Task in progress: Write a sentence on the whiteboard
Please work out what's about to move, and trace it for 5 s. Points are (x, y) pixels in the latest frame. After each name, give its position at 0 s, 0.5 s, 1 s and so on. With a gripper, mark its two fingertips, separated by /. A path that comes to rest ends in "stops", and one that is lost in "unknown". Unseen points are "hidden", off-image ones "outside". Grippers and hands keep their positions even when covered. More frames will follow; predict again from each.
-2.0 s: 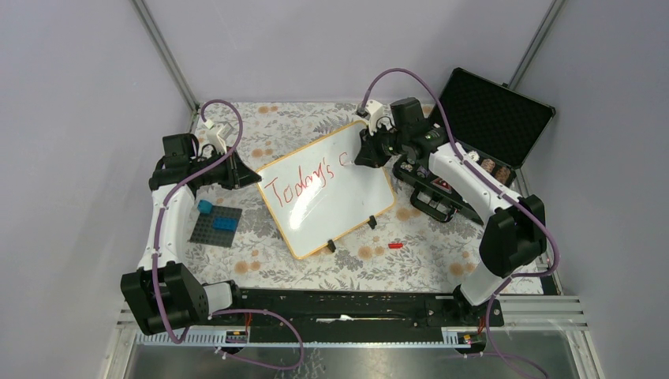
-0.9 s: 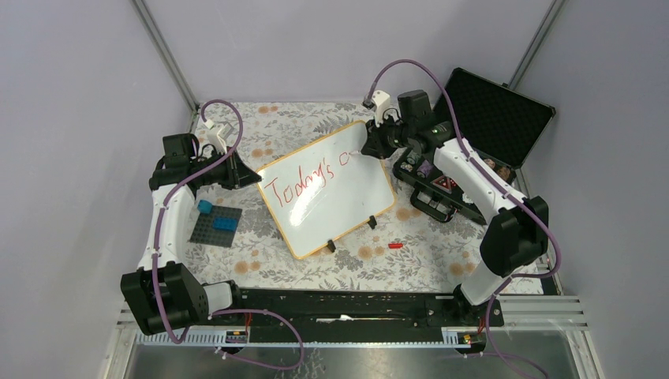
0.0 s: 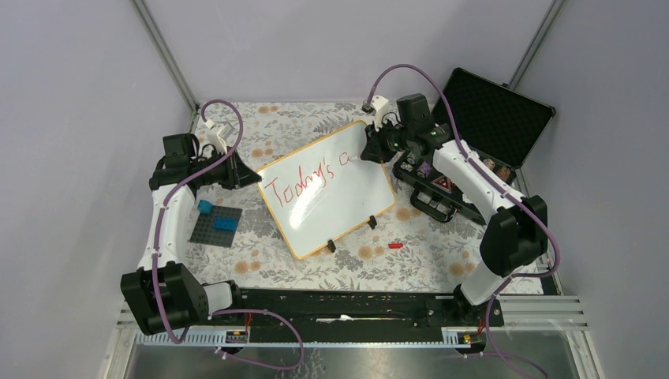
white marker pen: (365, 157) (367, 157) (366, 161) (351, 185) (337, 208) (331, 214) (331, 211) (329, 211) (329, 214) stops
robot's left gripper: (260, 177)/(261, 177) (260, 177)/(261, 177) (258, 178)/(266, 179) (258, 180)/(268, 183) (263, 184)/(272, 187) stops
robot's right gripper: (362, 156)/(364, 155) (364, 160)/(365, 159) (367, 158)/(368, 156) (346, 202)/(347, 201) (333, 218)/(333, 216) (330, 213)/(331, 211) (331, 211)/(331, 209) (327, 211)/(328, 209) (327, 213)/(328, 211) stops

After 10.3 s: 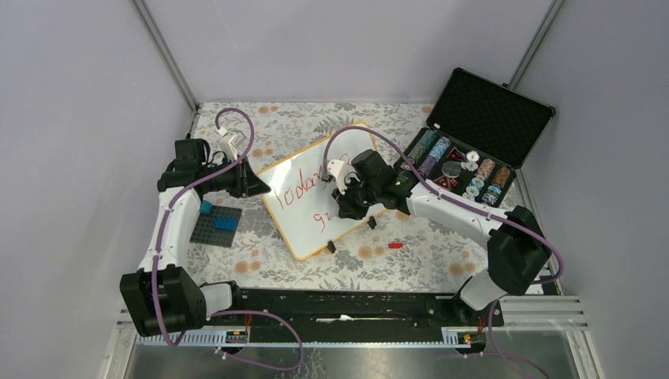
white marker pen: (341, 215) (341, 213) (337, 204) (337, 205) (340, 204) (345, 202) (346, 202) (346, 201) (345, 202) (345, 205) (347, 213)
robot's right gripper: (340, 214)/(341, 213) (343, 217)/(344, 216) (335, 202)/(336, 200) (335, 205)/(336, 203) (336, 208)/(337, 207) (345, 201)/(346, 200) (345, 201)/(345, 200) (344, 201)/(345, 199) (344, 202)/(345, 200) (343, 203)/(344, 202) (346, 213)/(347, 212)

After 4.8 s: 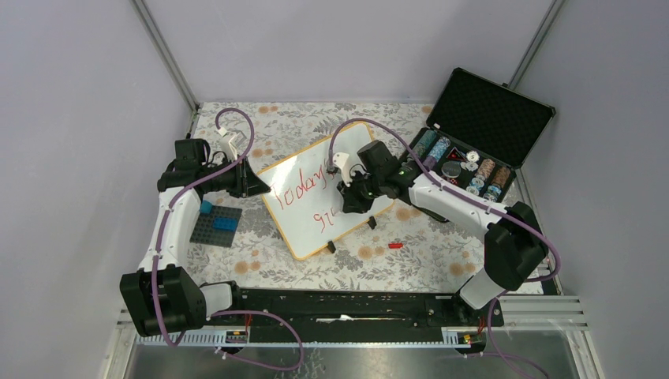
white marker pen: (346, 209) (349, 221) (344, 216) (344, 212) (347, 208) (350, 208) (353, 204) (351, 203) (355, 201) (353, 197) (350, 195)
robot's right gripper: (345, 209)/(345, 208) (347, 221)/(348, 219) (343, 216)/(343, 214) (343, 211)/(344, 209) (347, 206)/(348, 204) (348, 208)/(349, 207) (351, 203)/(352, 202) (349, 203)/(350, 202) (354, 201)/(355, 199) (352, 196)/(353, 195) (349, 194)/(350, 193)

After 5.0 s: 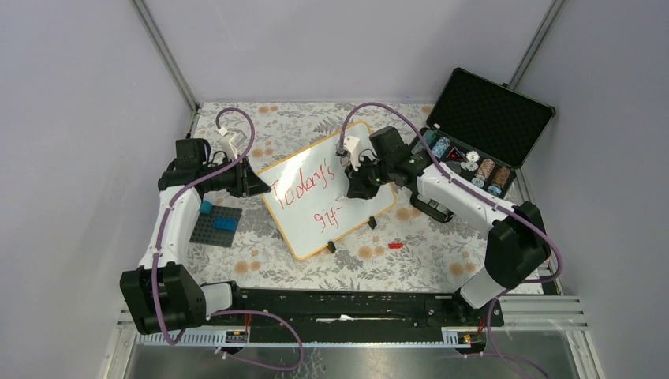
white marker pen: (350, 195) (353, 206) (357, 206) (358, 206) (359, 204) (359, 204) (357, 202) (371, 185) (418, 148) (440, 146) (446, 146)
robot's left gripper: (267, 187)/(270, 188) (267, 187)/(270, 188) (267, 187)/(270, 188) (268, 187)/(270, 188) (268, 187)/(270, 188) (268, 187)/(270, 188) (265, 188)/(274, 190) (250, 168)/(269, 173) (298, 140)/(313, 157) (387, 207)/(391, 227) (393, 230)/(397, 247)
robot's right gripper: (349, 194)/(349, 193) (352, 205)/(353, 204) (356, 207)/(356, 205) (356, 206)/(357, 205) (358, 204)/(359, 202) (359, 203)/(360, 202) (354, 202)/(355, 201) (366, 185)/(366, 184) (425, 147)/(427, 146) (447, 144)/(449, 144) (448, 145)/(449, 145)

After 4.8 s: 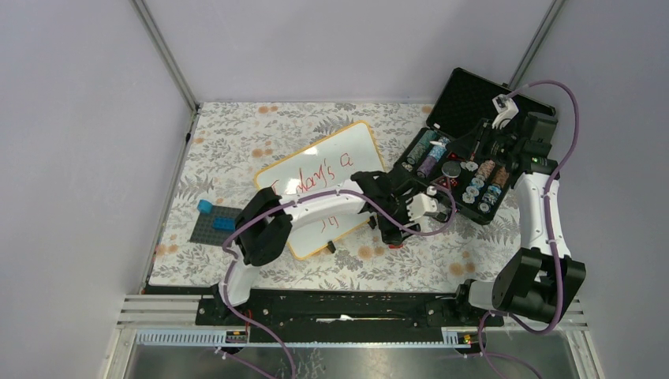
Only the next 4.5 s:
white marker pen: (446, 146) (446, 146) (445, 147) (443, 148) (440, 150) (410, 167) (386, 188) (377, 197) (375, 199) (373, 201)
red marker cap: (395, 246) hidden hidden hidden hidden (357, 194) (346, 195) (347, 201) stops
robot's left gripper: (395, 225)/(399, 243) (393, 233)/(396, 250) (397, 241)/(398, 249) (393, 248)/(393, 250) (382, 211)/(382, 213) (355, 193)/(356, 195) (347, 195)/(347, 197) (348, 201)/(349, 204) stops
robot's right gripper: (448, 145)/(449, 145) (448, 145)/(449, 145) (447, 146)/(448, 146) (447, 147)/(448, 148) (442, 149)/(443, 149) (406, 168)/(406, 168) (386, 188)/(386, 188) (381, 195)/(381, 195) (379, 197)/(379, 197) (378, 199)/(378, 199)

